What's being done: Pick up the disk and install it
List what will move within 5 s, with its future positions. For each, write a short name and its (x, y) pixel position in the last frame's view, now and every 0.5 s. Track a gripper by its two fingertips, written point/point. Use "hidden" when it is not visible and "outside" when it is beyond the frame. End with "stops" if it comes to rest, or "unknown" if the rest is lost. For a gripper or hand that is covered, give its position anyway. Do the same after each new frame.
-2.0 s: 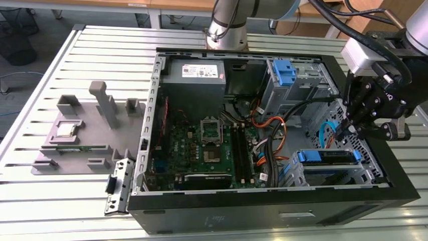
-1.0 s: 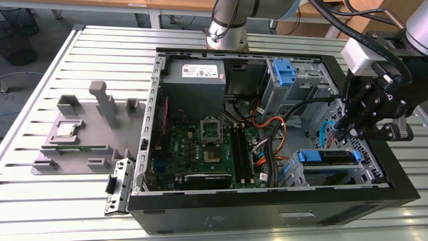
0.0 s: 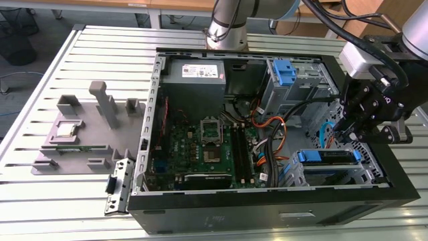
gripper: (338, 130)/(343, 140) (338, 130)/(343, 140) (338, 130)/(343, 140) (340, 133)/(341, 137) (340, 134)/(341, 137) (339, 134)/(341, 137) (338, 135)/(339, 138) (340, 138)/(342, 141) (340, 140)/(342, 143) (337, 142)/(338, 145) (336, 144)/(337, 147)

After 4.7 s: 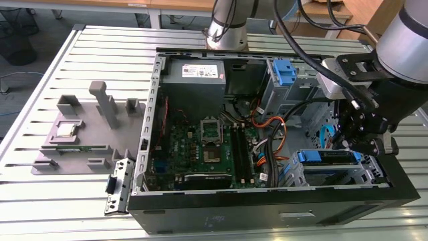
gripper: (336, 143)/(338, 146) (336, 144)/(337, 147) (335, 145)/(336, 149) (335, 146)/(336, 149) (334, 146)/(335, 149) (333, 147)/(334, 150) (332, 147)/(334, 150) stops

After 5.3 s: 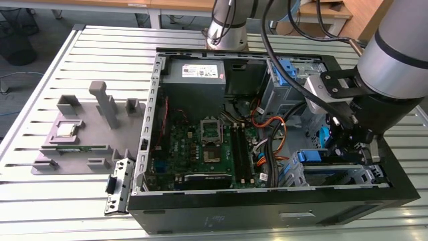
gripper: (330, 147)/(333, 154) (332, 145)/(335, 152) (337, 139)/(341, 146) (341, 136)/(344, 143) (340, 136)/(343, 143) (332, 137)/(335, 144) (324, 137)/(327, 144) (324, 137)/(327, 144) (328, 137)/(331, 144) (335, 137)/(339, 144) (342, 137)/(345, 144)

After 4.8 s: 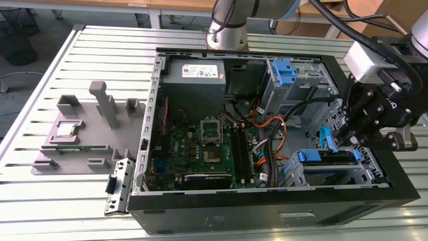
gripper: (340, 137)/(343, 144) (346, 137)/(349, 144) (350, 136)/(354, 143) stops

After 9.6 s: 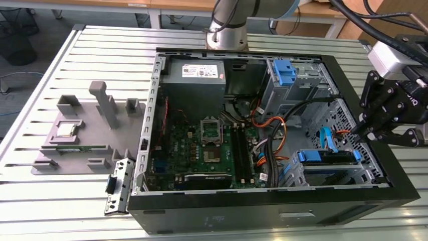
gripper: (356, 133)/(359, 140) (356, 133)/(359, 140) (357, 133)/(361, 140) (358, 133)/(361, 140) (360, 133)/(364, 140) (363, 133)/(366, 140) stops

